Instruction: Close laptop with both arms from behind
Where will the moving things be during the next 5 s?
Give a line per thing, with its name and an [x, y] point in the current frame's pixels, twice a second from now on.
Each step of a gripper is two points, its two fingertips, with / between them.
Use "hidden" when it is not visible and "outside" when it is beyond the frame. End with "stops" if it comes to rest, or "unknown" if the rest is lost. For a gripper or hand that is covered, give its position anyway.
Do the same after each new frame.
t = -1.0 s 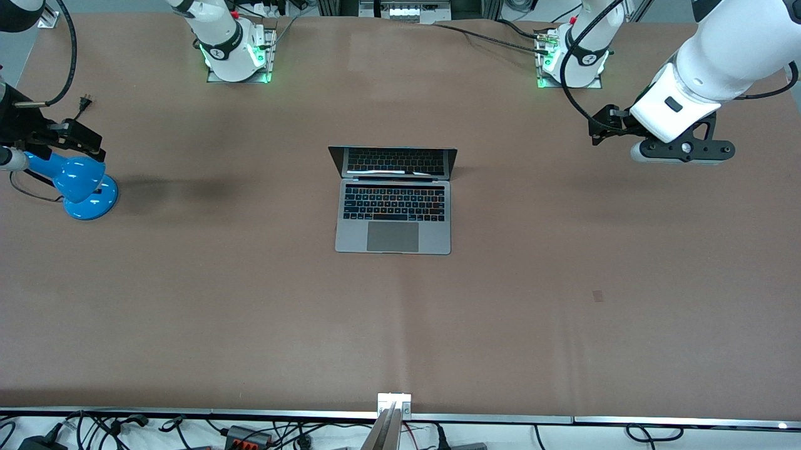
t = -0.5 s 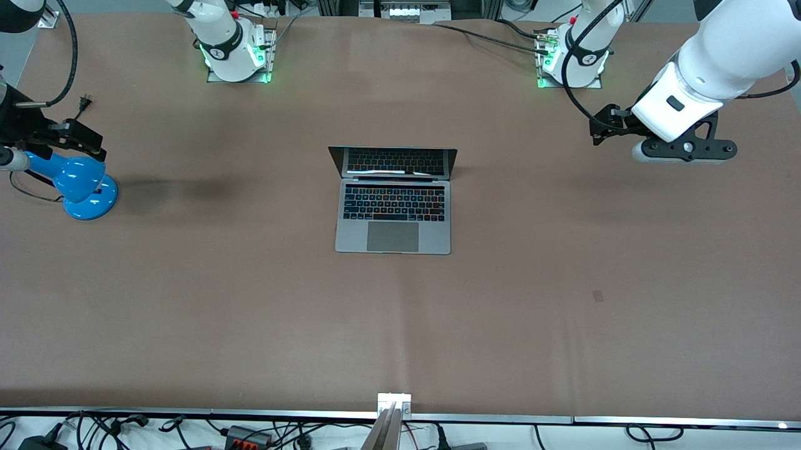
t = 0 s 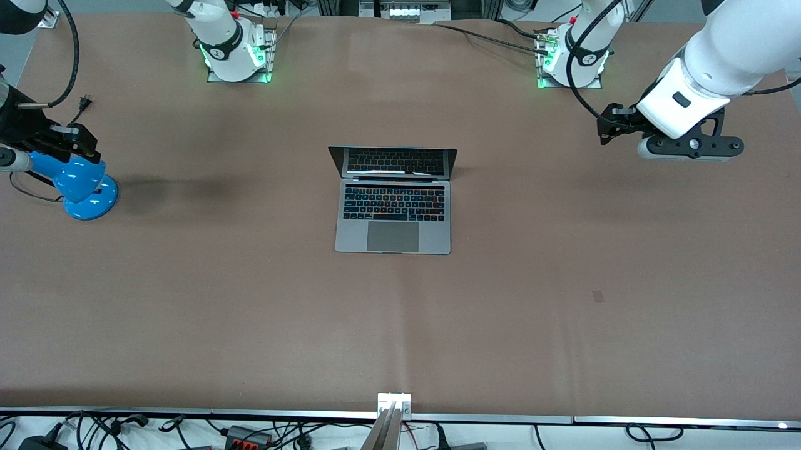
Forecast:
silver laptop: [393, 200] [393, 200] [393, 200] [393, 200] [393, 200] [393, 200] [393, 203] [393, 210] stops
robot's left gripper: [602, 140]/[641, 141] [592, 140]/[593, 140] [543, 145]/[543, 145] [487, 139]/[487, 139] [456, 133]/[456, 133] [447, 136]/[447, 136] [442, 148]/[442, 148] [441, 168]/[442, 168] [440, 185]/[440, 185] [441, 198]/[441, 198] [442, 211]/[442, 211]
robot's right gripper: [69, 159]/[97, 160] [89, 156]/[89, 156] [138, 143]/[139, 143] [234, 135]/[234, 135] [328, 121]/[328, 121] [342, 134]/[342, 134] [348, 147]/[348, 147] [350, 163]/[351, 163] [351, 187]/[351, 187] [353, 213]/[354, 213] [350, 229]/[351, 229]

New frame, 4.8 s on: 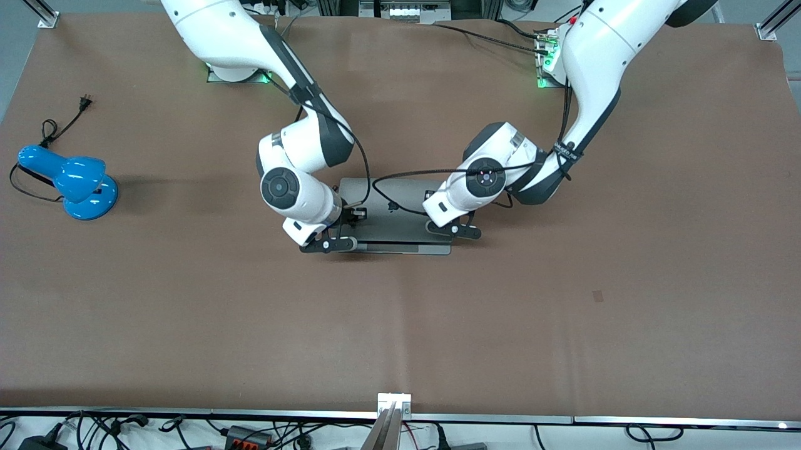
robot's left gripper: [441, 205]/[442, 205] [443, 215]/[443, 215] [443, 217]/[443, 217] [447, 218]/[447, 218] [484, 197]/[484, 197] [531, 155]/[532, 155] [593, 147]/[594, 147] [604, 156]/[634, 154] [629, 170]/[676, 168] [633, 168]/[681, 169] [637, 163]/[685, 163]
robot's right gripper: [352, 222]/[353, 222] [349, 234]/[350, 234] [350, 234]/[350, 234] [345, 242]/[345, 242] [286, 234]/[287, 234] [242, 234]/[260, 235] [172, 228]/[217, 232] [148, 228]/[193, 233] [33, 217]/[84, 222] [33, 202]/[84, 206] [48, 171]/[97, 174]

